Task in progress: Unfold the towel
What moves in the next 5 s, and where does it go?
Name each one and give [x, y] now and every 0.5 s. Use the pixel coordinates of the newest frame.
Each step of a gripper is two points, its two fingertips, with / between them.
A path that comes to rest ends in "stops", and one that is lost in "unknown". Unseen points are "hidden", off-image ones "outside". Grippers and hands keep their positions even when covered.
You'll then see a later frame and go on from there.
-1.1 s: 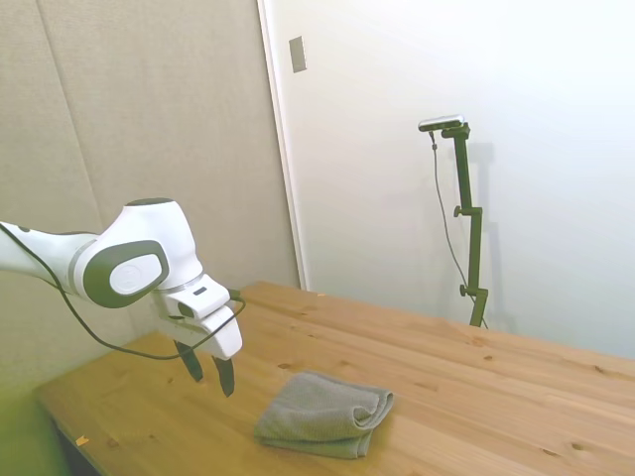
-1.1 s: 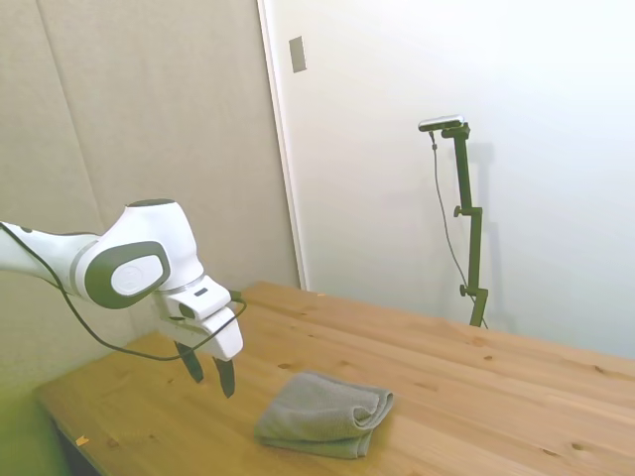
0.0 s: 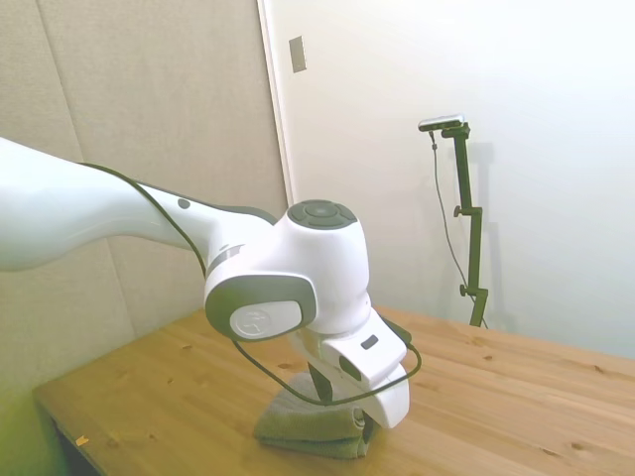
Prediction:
gray towel: [324, 415] [324, 415] [324, 416] [323, 416] [321, 415] [319, 406] [303, 400] [292, 399] [288, 397] stops
gripper: [368, 436]/[331, 401] [379, 446]/[341, 410] [368, 438]/[337, 411] [358, 432]/[342, 418] [346, 416]/[345, 416] [299, 360]/[299, 360] [249, 346]/[249, 346] [225, 343]/[225, 343] [230, 330]/[230, 330] [233, 325]/[228, 325] [280, 324]/[264, 319]

